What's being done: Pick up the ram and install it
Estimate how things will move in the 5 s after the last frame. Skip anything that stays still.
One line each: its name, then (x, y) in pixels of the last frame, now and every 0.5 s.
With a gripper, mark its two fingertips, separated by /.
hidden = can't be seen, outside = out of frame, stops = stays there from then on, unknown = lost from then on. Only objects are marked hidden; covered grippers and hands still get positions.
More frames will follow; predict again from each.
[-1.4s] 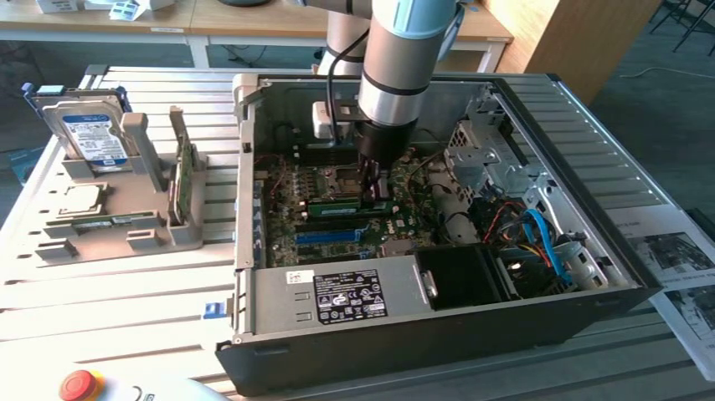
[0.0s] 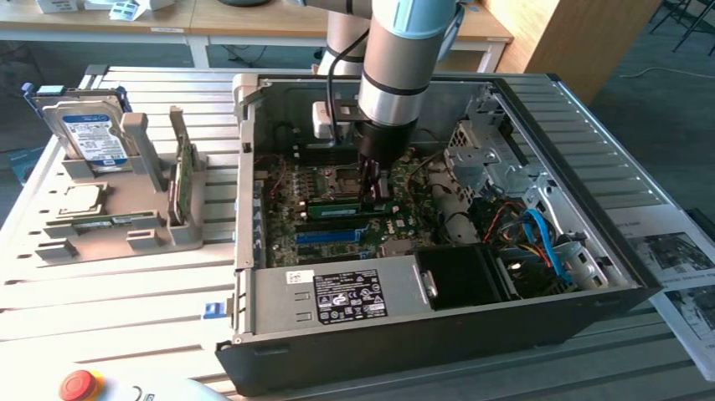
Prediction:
gripper: (365, 202)/(367, 209) (365, 202)/(367, 209) (366, 200)/(367, 208) (367, 195)/(368, 203) (368, 188)/(370, 196) (369, 182)/(371, 189) (369, 177)/(371, 184) (371, 171)/(372, 179) (372, 165)/(374, 172) (373, 159)/(375, 166) (374, 153)/(376, 160)

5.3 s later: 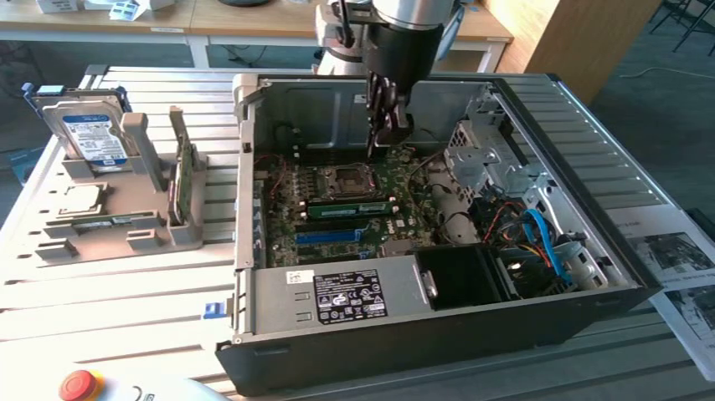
gripper: (375, 149)/(377, 156) (376, 142)/(378, 150) (377, 136)/(379, 144) stops

